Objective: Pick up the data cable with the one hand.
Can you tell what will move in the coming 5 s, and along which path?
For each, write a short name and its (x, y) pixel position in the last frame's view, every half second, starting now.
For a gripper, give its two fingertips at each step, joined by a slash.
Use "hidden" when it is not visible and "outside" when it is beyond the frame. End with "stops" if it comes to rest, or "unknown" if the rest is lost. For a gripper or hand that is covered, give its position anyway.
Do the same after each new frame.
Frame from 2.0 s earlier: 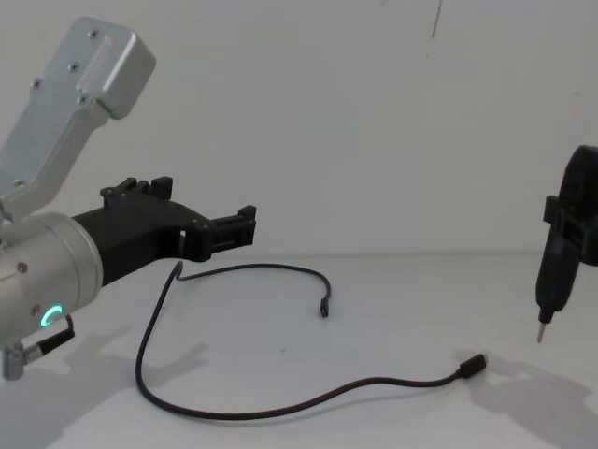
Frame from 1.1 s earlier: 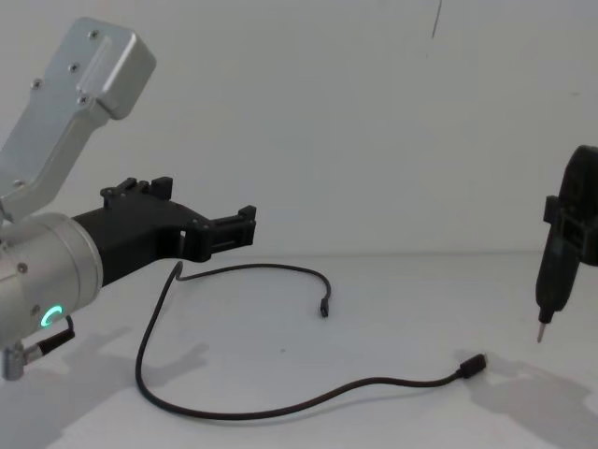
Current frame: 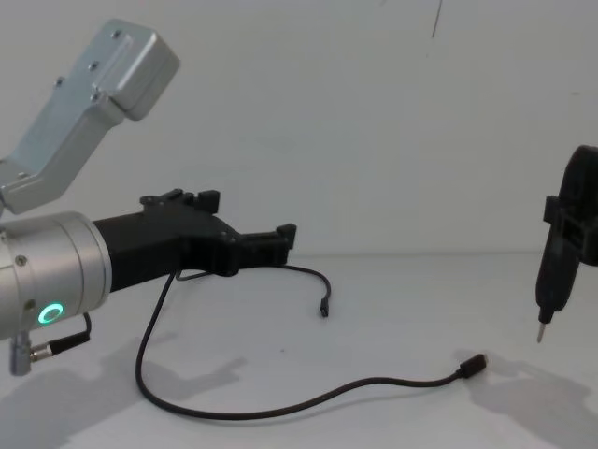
black voltage tester pen: (565, 239) (565, 239) (565, 239) (565, 239) (565, 239) (565, 239) (565, 239) (565, 239) (565, 239) (567, 222) (569, 202)
left gripper: (212, 200)/(290, 234) (256, 225)/(323, 265) (285, 277)/(335, 320) (291, 290)/(338, 336) (298, 303)/(341, 351) (304, 318)/(347, 368) (309, 332)/(352, 383) (315, 345)/(351, 389) (320, 358)/(351, 395) (329, 360)/(351, 387) (338, 358)/(351, 375)
right gripper: (551, 210)/(567, 207) (551, 210)/(567, 207) (551, 210)/(567, 207) (551, 210)/(567, 207) (551, 210)/(567, 207) (551, 210)/(567, 207) (551, 210)/(567, 207) (551, 210)/(567, 207) (551, 210)/(567, 207) (553, 193)/(569, 191) (555, 173)/(570, 171)

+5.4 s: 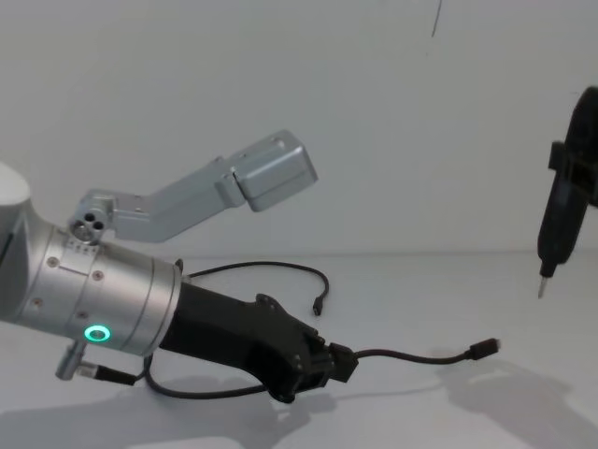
black data cable: (284, 335) (292, 326) (296, 320) stops
black voltage tester pen: (571, 186) (587, 163) (595, 146) (590, 139) (585, 138) (579, 147) (573, 157) (570, 165) (571, 171) (572, 177) (572, 177)
left gripper: (346, 357)/(351, 366) (344, 339)/(349, 348) (343, 326)/(347, 336) (342, 322)/(347, 331) stops
right gripper: (556, 156)/(572, 155) (579, 121)/(588, 121) (591, 96)/(596, 98) (584, 88)/(594, 91) (577, 89)/(591, 92) (570, 103)/(585, 106) (564, 118)/(579, 120) (560, 129)/(576, 131) (561, 135)/(577, 137) (561, 141)/(577, 143) (563, 140)/(579, 142)

